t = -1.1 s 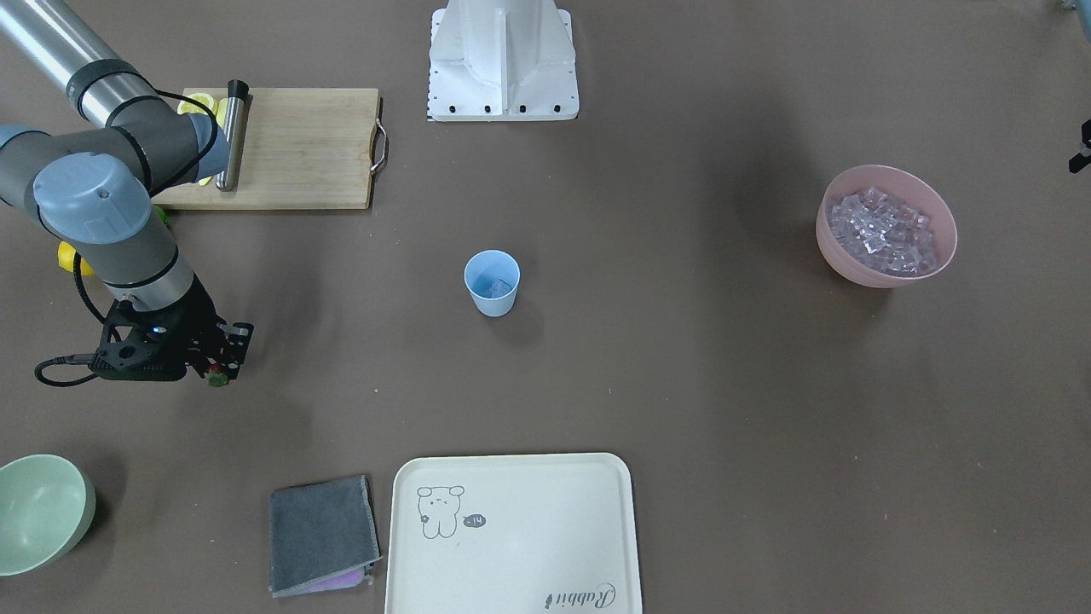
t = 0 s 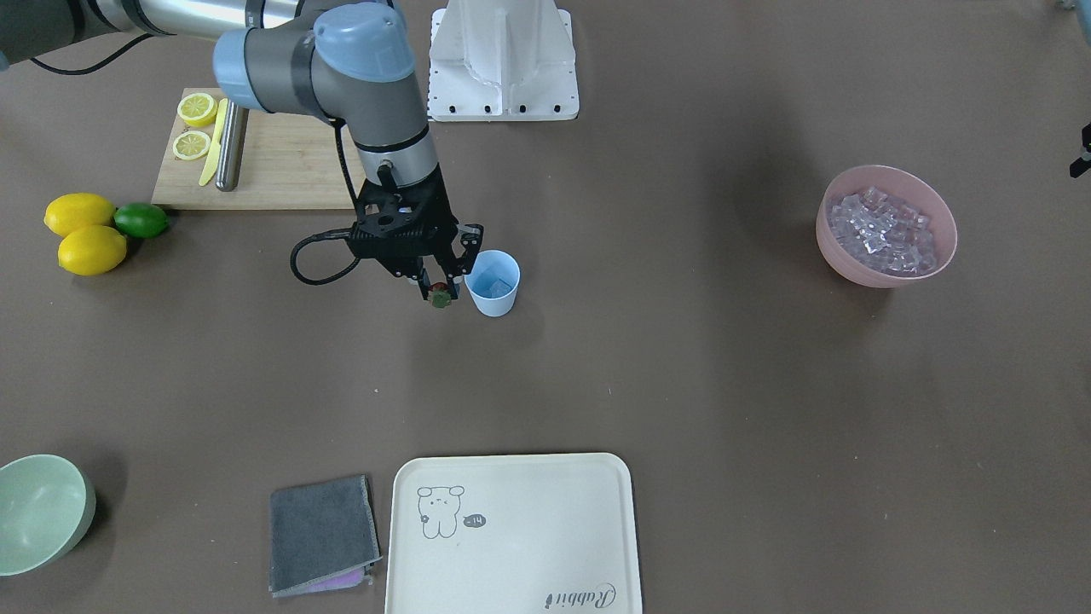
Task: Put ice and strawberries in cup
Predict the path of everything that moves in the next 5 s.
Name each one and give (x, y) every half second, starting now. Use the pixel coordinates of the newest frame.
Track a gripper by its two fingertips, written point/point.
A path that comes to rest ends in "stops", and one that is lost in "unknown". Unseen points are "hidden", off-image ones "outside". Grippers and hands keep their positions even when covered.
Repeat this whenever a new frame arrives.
red strawberry with green top: (440, 295) (473, 271) (487, 272) (489, 281) stops
robot's left gripper: outside/(1077, 173) outside/(1078, 173) outside/(1077, 174) outside/(1077, 174) outside/(1078, 173) outside stops
robot's right gripper: (450, 300)/(427, 300) (492, 272)/(470, 273) (500, 262)/(476, 263) (522, 253)/(461, 255) (476, 270)/(411, 270) (376, 297)/(309, 297) (117, 319)/(35, 329) outside outside outside outside

